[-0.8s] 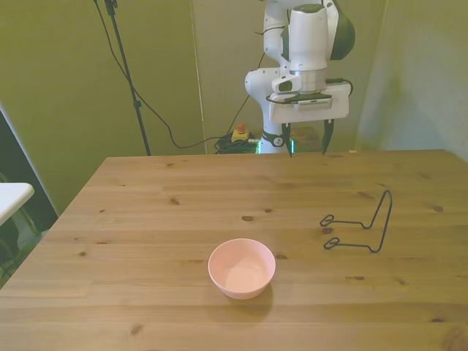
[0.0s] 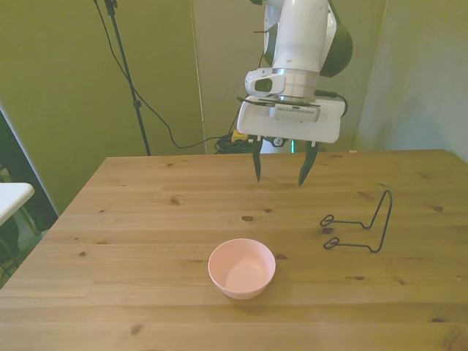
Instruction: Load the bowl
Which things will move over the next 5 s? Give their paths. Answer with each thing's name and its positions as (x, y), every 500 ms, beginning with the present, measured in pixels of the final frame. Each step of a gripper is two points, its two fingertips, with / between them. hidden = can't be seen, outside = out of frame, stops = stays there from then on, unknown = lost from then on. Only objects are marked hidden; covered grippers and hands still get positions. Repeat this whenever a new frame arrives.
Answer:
pink bowl: (242, 268) (242, 268) (242, 268) (242, 268) (256, 253) (280, 228) (304, 203) (322, 197) (339, 195) (347, 200) (355, 205)
gripper: (258, 182)/(296, 186) (252, 227)/(293, 234) (248, 253)/(288, 261) (247, 259)/(281, 267) (255, 268)/(272, 271) (281, 267)/(282, 267) (331, 217)/(331, 217) (337, 187)/(337, 187) (356, 179)/(356, 179) (368, 179)/(368, 179) (369, 184)/(369, 184)

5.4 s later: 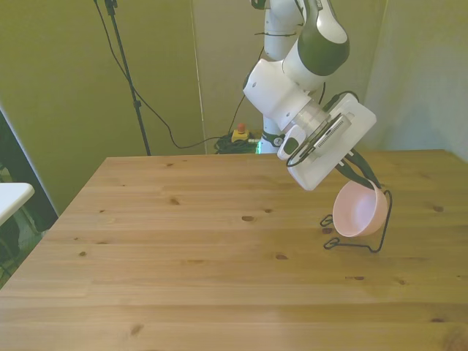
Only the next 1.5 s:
gripper: (374, 187)/(374, 187) (374, 192)/(374, 192) (373, 197)/(373, 197) (372, 198)/(376, 193)

